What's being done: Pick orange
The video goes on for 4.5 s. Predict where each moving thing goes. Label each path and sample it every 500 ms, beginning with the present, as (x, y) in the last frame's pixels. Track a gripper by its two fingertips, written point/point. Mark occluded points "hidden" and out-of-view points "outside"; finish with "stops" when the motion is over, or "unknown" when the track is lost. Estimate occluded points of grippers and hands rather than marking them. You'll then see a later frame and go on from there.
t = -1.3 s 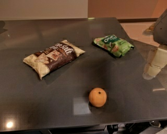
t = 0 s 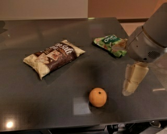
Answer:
orange: (98, 97) (98, 97) (98, 97) (98, 97) (98, 97) (98, 97) (97, 96) (97, 94) (99, 86) (101, 76)
robot gripper: (112, 48)/(125, 95) (101, 56)/(118, 105) (90, 65)/(111, 114) (88, 67)/(110, 115) (87, 70)/(110, 116) (86, 74)/(107, 115) (88, 82)/(102, 109) (89, 86)/(99, 104) (91, 79)/(101, 96) (92, 69)/(102, 86)

